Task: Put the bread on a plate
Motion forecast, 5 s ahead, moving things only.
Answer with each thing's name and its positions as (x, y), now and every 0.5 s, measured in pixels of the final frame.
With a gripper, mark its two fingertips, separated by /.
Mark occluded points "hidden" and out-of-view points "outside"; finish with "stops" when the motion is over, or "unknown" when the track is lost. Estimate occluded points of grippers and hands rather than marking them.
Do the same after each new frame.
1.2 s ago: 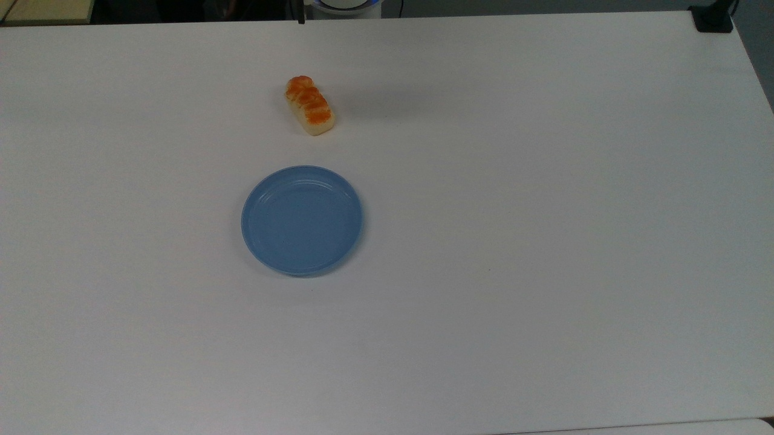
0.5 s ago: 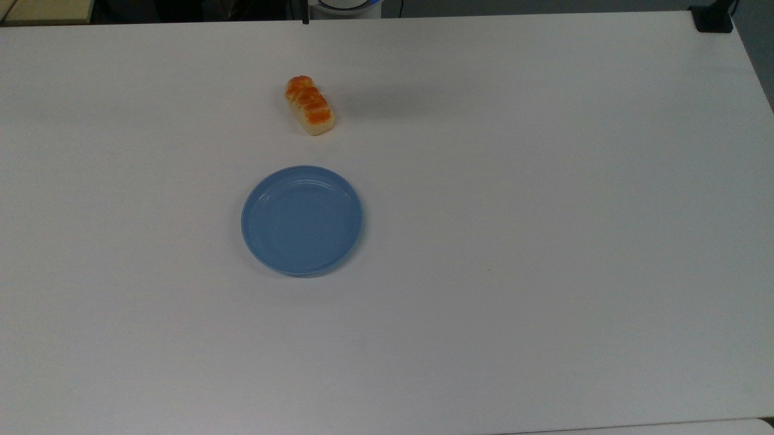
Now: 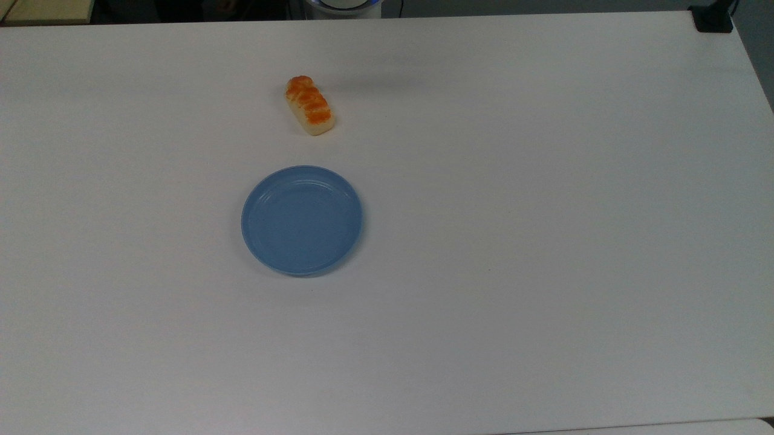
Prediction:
golden bread roll: (310, 105) (310, 105) (310, 105) (310, 105) (310, 105) (310, 105) (307, 104) (302, 91) (289, 62) (292, 118) (298, 182)
gripper: outside (265, 13)/outside (281, 61)/(327, 44) (285, 85)/(327, 69) (285, 107)/(325, 90) (293, 107)/(319, 97) (299, 106)/(311, 101) (293, 92)/(304, 88) (284, 55)/(293, 53) (284, 99)/(292, 98) (298, 178)/(307, 178)

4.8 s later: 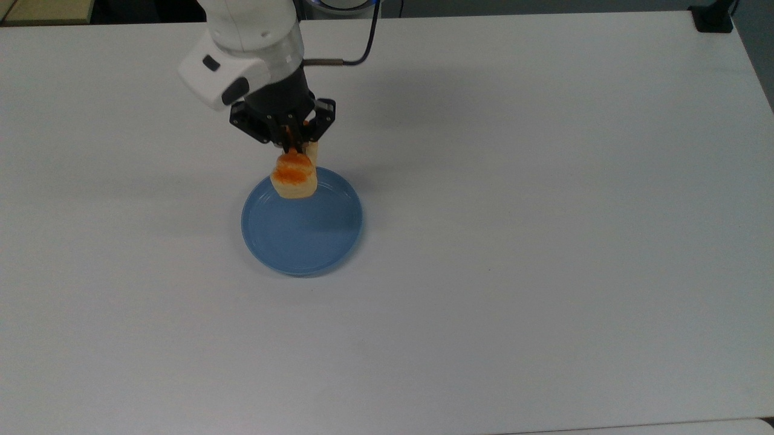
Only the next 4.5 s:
golden bread roll: (295, 161) (301, 212) (298, 225) stops
gripper: (292, 150)/(300, 150) (299, 204)/(307, 204) (293, 219)/(317, 220) (274, 213)/(325, 217) (251, 127)/(313, 133) outside (226, 11)/(299, 21) (225, 26)/(295, 37) (216, 21)/(287, 29) (213, 10)/(285, 15)

